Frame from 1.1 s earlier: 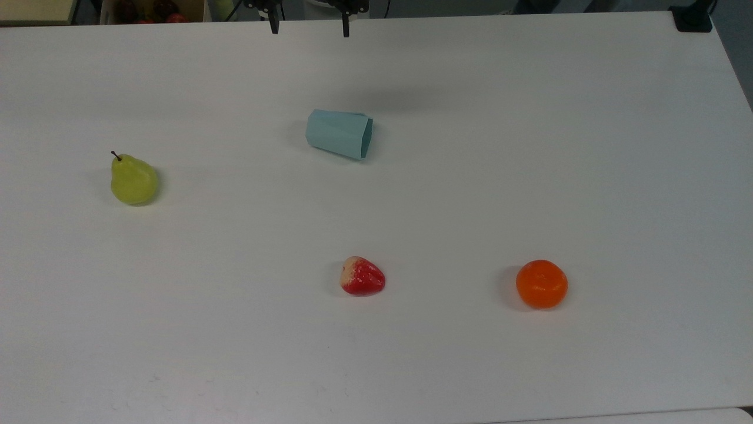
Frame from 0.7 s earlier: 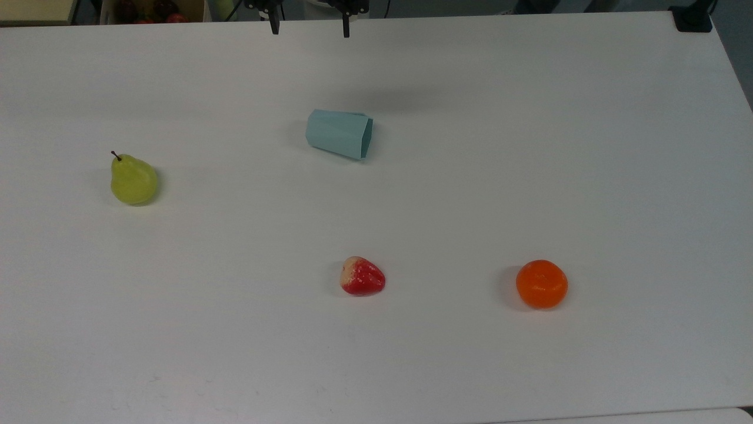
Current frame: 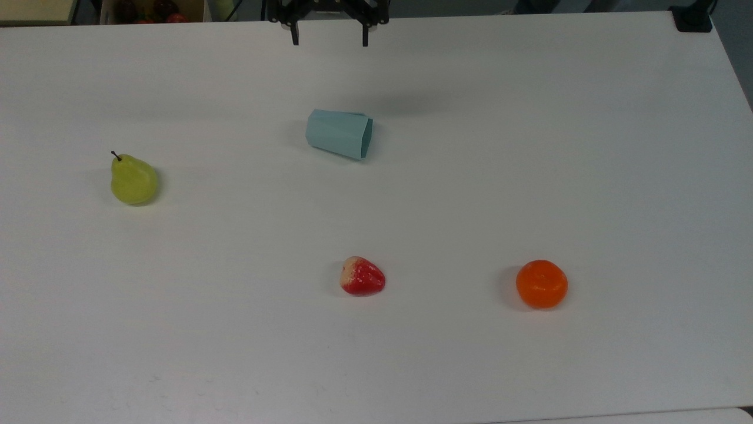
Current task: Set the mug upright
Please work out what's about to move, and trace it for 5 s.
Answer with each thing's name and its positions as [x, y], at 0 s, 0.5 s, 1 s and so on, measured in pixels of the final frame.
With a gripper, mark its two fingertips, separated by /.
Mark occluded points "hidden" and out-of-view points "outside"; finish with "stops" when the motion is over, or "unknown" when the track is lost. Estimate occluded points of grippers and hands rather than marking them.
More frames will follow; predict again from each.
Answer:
teal faceted mug: [340, 134] [340, 134] [340, 134] [340, 134] [332, 132] [331, 132] [334, 129] [340, 125] [350, 120] [373, 114] [388, 141]
gripper: [298, 41]/[362, 43] [337, 69]/[392, 80] [346, 101]/[389, 117] [335, 105]/[374, 122] [317, 103]/[353, 120] [316, 111]/[341, 123] [320, 113]/[325, 116] [321, 113]/[325, 114] [321, 103]/[325, 105] [343, 104]/[348, 105] [360, 143]/[366, 141]

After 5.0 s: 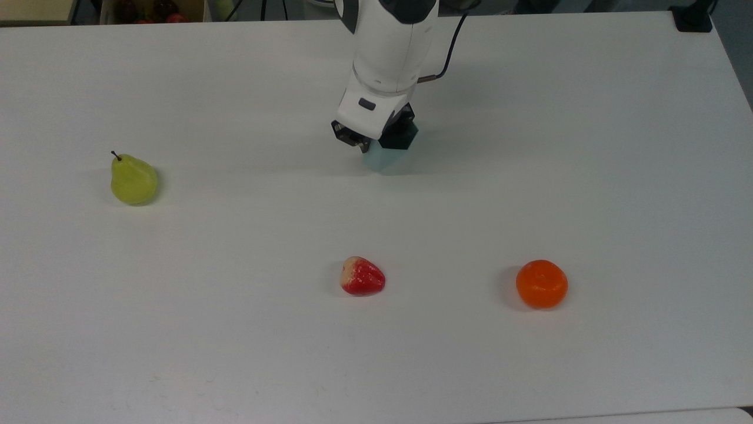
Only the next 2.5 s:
teal faceted mug: [389, 144] [402, 151] stops
gripper: [362, 145]/[367, 144] [379, 159]/[384, 157] [381, 167]/[387, 164] [359, 161]/[402, 142] [316, 93]/[375, 83] [289, 39]/[355, 44]

